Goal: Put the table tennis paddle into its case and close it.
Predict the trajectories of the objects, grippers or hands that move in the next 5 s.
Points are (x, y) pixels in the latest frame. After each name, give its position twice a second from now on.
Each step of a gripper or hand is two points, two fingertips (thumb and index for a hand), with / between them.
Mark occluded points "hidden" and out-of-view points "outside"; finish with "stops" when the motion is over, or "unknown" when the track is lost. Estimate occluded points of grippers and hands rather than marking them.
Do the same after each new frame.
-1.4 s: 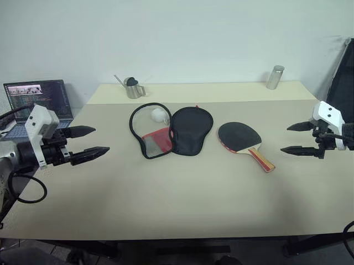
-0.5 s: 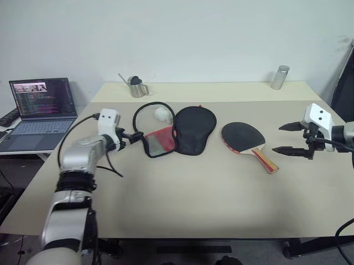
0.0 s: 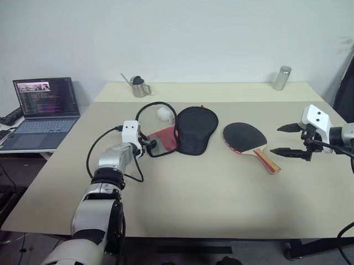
table tennis paddle: (248, 142) (248, 142) (249, 142) (249, 142) (247, 142) (248, 142) (244, 142) (254, 130) (217, 88) (191, 111) (188, 124)
black and red paddle case: (177, 130) (182, 130) (188, 130) (191, 130) (185, 133) (185, 133) (180, 134) (177, 134) (173, 134) (172, 135) (170, 135)
white plush zipper charm: (165, 114) (167, 114) (170, 114) (173, 116) (174, 117) (175, 118) (171, 118) (168, 118) (164, 119) (163, 119) (161, 119)
left gripper: (149, 140)/(156, 144) (158, 140)/(164, 146) (167, 141)/(172, 148) (173, 139)/(178, 149) (162, 143)/(167, 149) (150, 136)/(161, 147) (147, 135)/(158, 149) (143, 136)/(155, 149) (140, 136)/(152, 149) (138, 142)/(150, 154) (137, 145)/(150, 157)
right gripper: (277, 130)/(270, 150) (277, 128)/(270, 149) (277, 127)/(270, 148) (277, 126)/(270, 147) (279, 126)/(271, 147) (270, 132)/(259, 150) (260, 143)/(248, 156) (262, 141)/(255, 145) (223, 106)/(216, 107) (196, 129)/(188, 130) (192, 139)/(185, 140)

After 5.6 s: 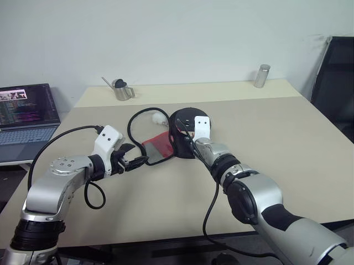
table tennis paddle: (189, 124) (189, 123) (189, 127) (188, 128) (188, 128) (195, 128) stops
black and red paddle case: (169, 135) (169, 135) (168, 135) (168, 135) (167, 136) (175, 134) (182, 130) (189, 127) (197, 127) (198, 132) (196, 132)
white plush zipper charm: (160, 119) (159, 119) (159, 119) (159, 119) (158, 119) (165, 118) stops
left gripper: (136, 146)/(149, 158) (135, 147)/(148, 158) (134, 147)/(148, 158) (130, 138)/(145, 147) (124, 142)/(133, 145) (124, 145)/(122, 148) (145, 131)/(144, 134) (166, 117)/(165, 120) (189, 112)/(188, 115) (195, 131)/(194, 134) (161, 137)/(163, 141)
right gripper: (192, 139)/(185, 140) (192, 138)/(184, 139) (193, 141)/(182, 142) (201, 135)/(183, 138) (217, 114)/(203, 124) (211, 111)/(197, 128) (226, 104)/(210, 119) (240, 97)/(223, 111) (253, 93)/(235, 106) (251, 101)/(236, 113) (219, 125)/(225, 138)

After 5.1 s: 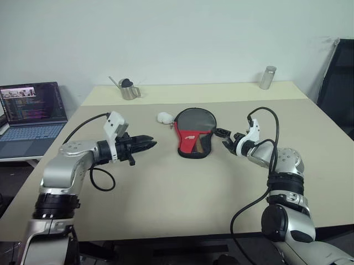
table tennis paddle: (196, 128) (191, 129) (188, 129) (186, 130) (186, 131) (191, 146) (197, 166) (200, 180) stops
black and red paddle case: (195, 132) (190, 134) (187, 134) (185, 135) (185, 136) (191, 152) (196, 174) (200, 190) stops
white plush zipper charm: (165, 118) (160, 120) (157, 120) (155, 120) (157, 120) (162, 125) (167, 137) (171, 148) stops
left gripper: (154, 138)/(157, 142) (141, 153)/(152, 167) (132, 153)/(147, 167) (131, 154)/(146, 169) (133, 153)/(147, 169) (138, 151)/(151, 167) (143, 150)/(155, 166) (147, 150)/(158, 166) (148, 145)/(159, 160) (149, 129)/(163, 141) (164, 136)/(176, 144)
right gripper: (213, 130)/(222, 142) (204, 136)/(212, 149) (191, 138)/(197, 151) (189, 143)/(194, 150) (191, 146)/(194, 151) (200, 164)/(203, 170) (211, 190)/(213, 195) (217, 209)/(220, 213) (217, 195)/(217, 201) (215, 146)/(205, 158) (187, 165)/(177, 179)

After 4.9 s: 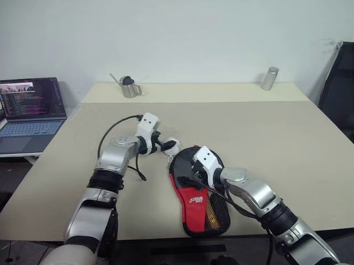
white plush zipper charm: (172, 147) (168, 147) (169, 146) (174, 142) (184, 137) (204, 141) (206, 145) stops
white round toy with black spots: hidden hidden hidden hidden (24, 101) (47, 126) (38, 144) hidden hidden hidden hidden
left gripper: (163, 134)/(176, 142) (166, 144)/(176, 152) (169, 145)/(176, 149) (173, 140)/(180, 146) (183, 135)/(187, 141) (203, 138)/(205, 145) (204, 141)/(207, 149) (203, 136)/(207, 152) (189, 122)/(196, 146) (175, 135)/(180, 155) (183, 147)/(192, 164)
right gripper: (186, 165)/(177, 179) (188, 167)/(179, 181) (188, 167)/(179, 181) (186, 172)/(176, 188) (183, 177)/(172, 196) (180, 182)/(169, 201) (180, 182)/(169, 201) (179, 181)/(167, 201) (182, 179)/(170, 198) (193, 168)/(182, 187) (213, 147)/(205, 166)
human hand: outside outside outside outside (29, 113)/(22, 84) (46, 142)/(65, 118) (33, 158)/(64, 131) outside outside outside outside

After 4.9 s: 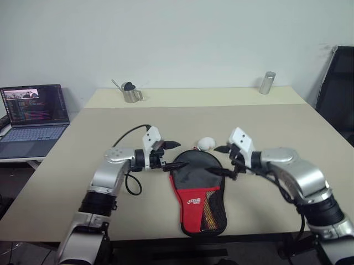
table tennis paddle: (200, 183) (200, 183) (200, 183) (198, 183) (198, 183) (200, 183) (202, 183) (205, 184) (207, 184) (207, 184) (211, 186)
black and red paddle case: (199, 192) (200, 193) (199, 193) (198, 193) (198, 193) (199, 193) (201, 193) (205, 193) (206, 194) (207, 194) (210, 196)
white plush zipper charm: (206, 144) (206, 144) (205, 144) (204, 144) (203, 144) (208, 145) (219, 147) (231, 152) (245, 164) (261, 190) (268, 218)
white round toy with black spots: hidden (3, 147) (11, 145) (19, 148) (24, 153) (18, 153) (4, 167) (5, 207) (7, 226) hidden hidden
left gripper: (181, 145)/(190, 162) (190, 154)/(201, 171) (192, 160)/(204, 176) (190, 162)/(203, 178) (191, 162)/(204, 178) (200, 161)/(212, 178) (203, 161)/(216, 180) (207, 163)/(218, 181) (209, 164)/(220, 181) (210, 164)/(222, 182) (213, 164)/(224, 182)
right gripper: (213, 149)/(205, 169) (213, 138)/(208, 156) (210, 137)/(207, 152) (205, 139)/(202, 153) (204, 141)/(201, 150) (209, 142)/(207, 150) (221, 144)/(219, 152) (234, 148)/(233, 156) (249, 160)/(248, 168) (265, 185)/(264, 194) (273, 214)/(272, 223)
human hand: outside (6, 158)/(27, 139) (14, 156)/(33, 140) (23, 157)/(38, 145) (29, 161)/(42, 151) (23, 162)/(37, 150) (8, 179)/(28, 162) (12, 218)/(40, 193) (17, 237)/(47, 210) outside outside

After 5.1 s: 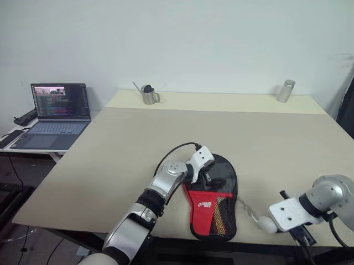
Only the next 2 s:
white plush zipper charm: (269, 224) hidden hidden hidden (254, 226)
left gripper: (214, 163)/(225, 182) (214, 162)/(225, 180) (210, 161)/(221, 179) (205, 161)/(216, 179) (192, 157)/(203, 174)
right gripper: (274, 220)/(273, 229) (279, 264)/(279, 264) (268, 245)/(272, 253) (253, 221)/(264, 239) (252, 198)/(269, 225)

